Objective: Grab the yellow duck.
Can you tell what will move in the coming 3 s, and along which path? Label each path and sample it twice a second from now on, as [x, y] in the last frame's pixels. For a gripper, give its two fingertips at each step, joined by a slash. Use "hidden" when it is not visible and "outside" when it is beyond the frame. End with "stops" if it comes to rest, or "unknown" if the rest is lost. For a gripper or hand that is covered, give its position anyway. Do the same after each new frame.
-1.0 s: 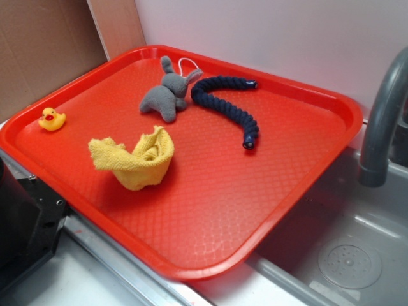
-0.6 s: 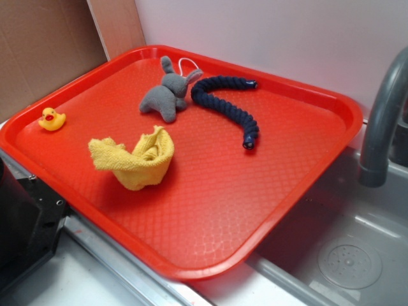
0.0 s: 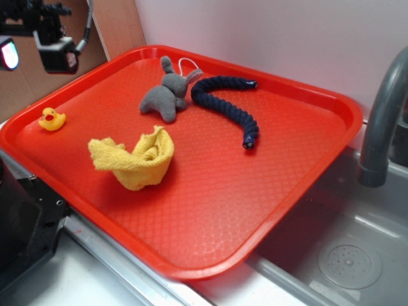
yellow rubber duck: [52, 120] [53, 120] [55, 118] [63, 104] [81, 64] hidden hidden
robot's right gripper: [16, 67]/[63, 70] [15, 94]/[63, 83] [44, 125]/[82, 113] [58, 120]/[89, 118] [94, 37]/[125, 43] outside [86, 3]/[108, 10]

